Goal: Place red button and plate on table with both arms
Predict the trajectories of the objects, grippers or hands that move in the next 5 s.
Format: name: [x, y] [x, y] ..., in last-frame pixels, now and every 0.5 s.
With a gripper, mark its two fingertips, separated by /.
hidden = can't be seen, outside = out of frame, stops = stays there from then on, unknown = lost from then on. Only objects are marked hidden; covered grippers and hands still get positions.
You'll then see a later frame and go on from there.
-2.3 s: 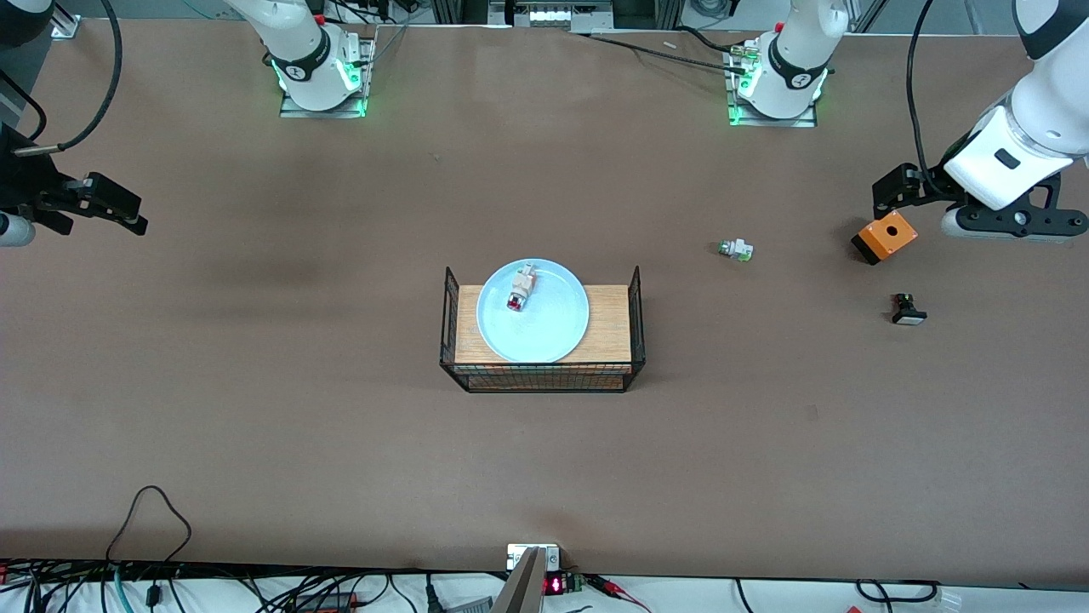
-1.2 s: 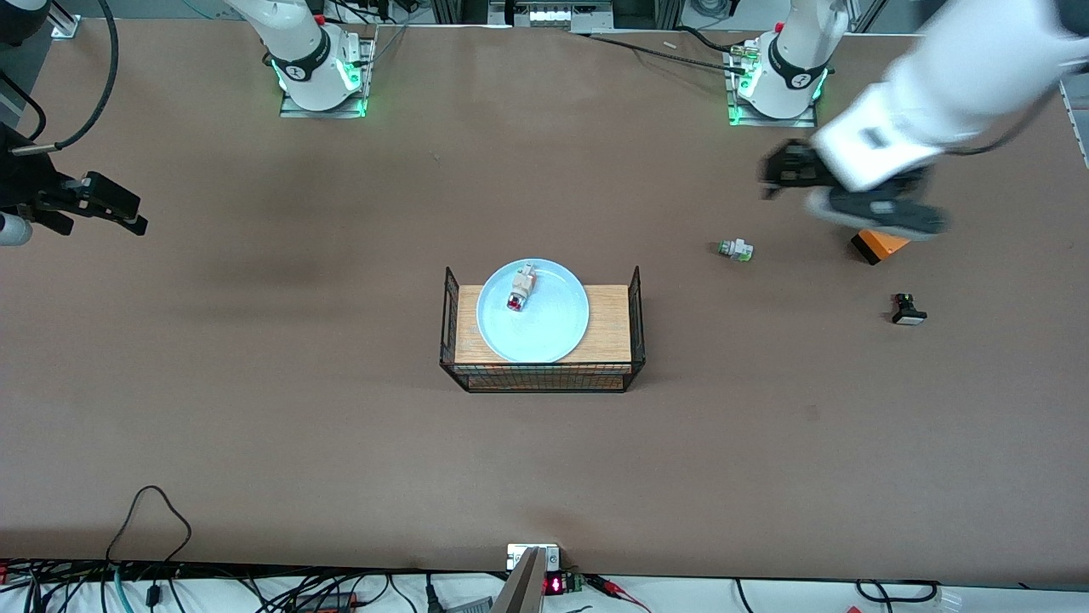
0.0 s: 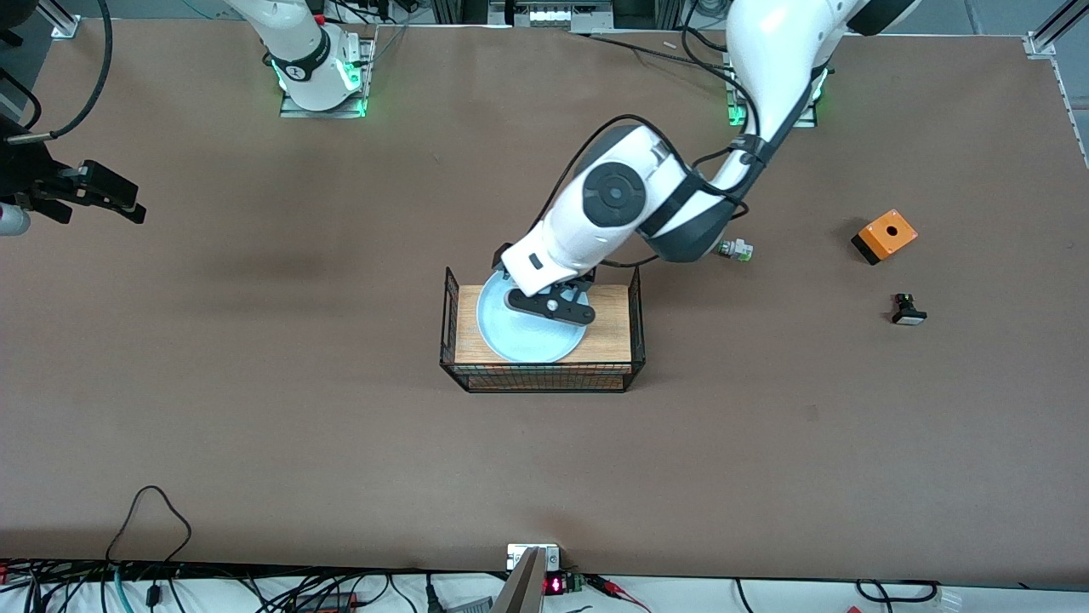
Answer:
red button with white body: hidden hidden hidden hidden hidden [862, 317] [839, 337] stops
robot's left gripper: [508, 273]/[558, 286] [502, 279]/[549, 292] [516, 288]/[534, 293] [533, 274]/[553, 279] [701, 258]/[724, 262] [861, 321]/[879, 327] [831, 340]/[847, 347] [829, 340]/[849, 348] [830, 320]/[876, 342] [843, 268]/[905, 285] [878, 258]/[946, 264]
robot's right gripper: [72, 217]/[140, 218] [78, 206]/[144, 209] [86, 209]/[150, 213] [151, 203]/[210, 220] [342, 177]/[389, 210] [476, 198]/[513, 234] [480, 238]/[511, 275] [482, 253]/[509, 287] [484, 258]/[508, 288] [493, 272]/[505, 288] [500, 280]/[500, 281]

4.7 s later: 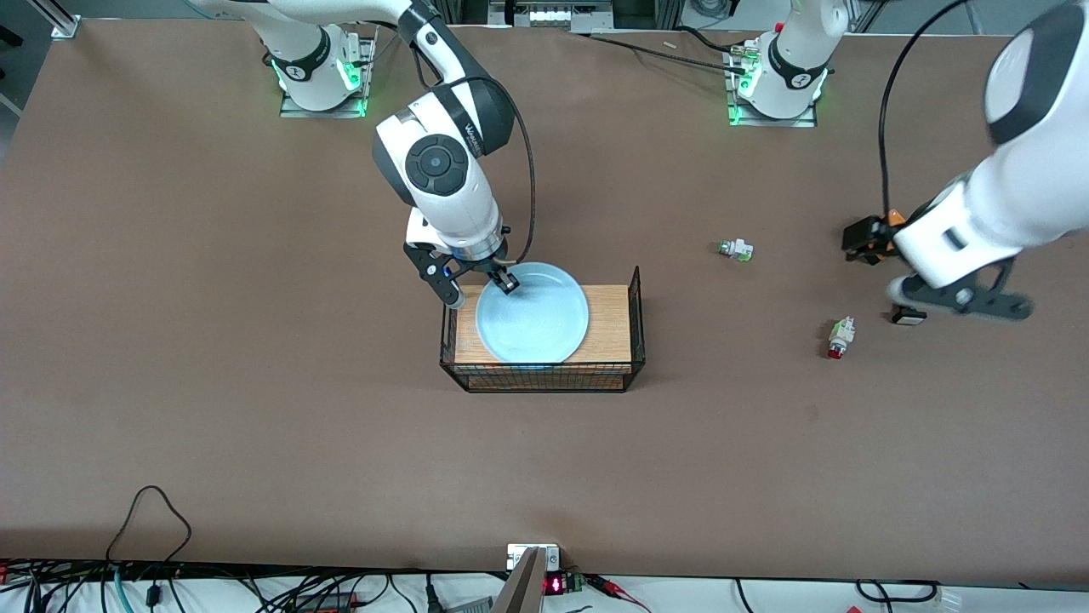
light blue plate: [533, 315] [534, 311] [521, 257] [463, 244] [349, 285] [267, 285] [272, 300] [293, 295] stops
robot's left gripper: [850, 255]/[918, 267] [873, 243]/[939, 248] [872, 236]/[939, 242] stops
robot's right gripper: [497, 278]/[501, 283] [501, 277]/[502, 278] [493, 227]/[494, 228] [426, 203]/[427, 204] [293, 256]/[294, 257] [204, 270]/[205, 270] [217, 294]/[218, 294] [244, 293]/[247, 293] [211, 294]/[245, 296] [177, 280]/[233, 278] [75, 259]/[142, 261]

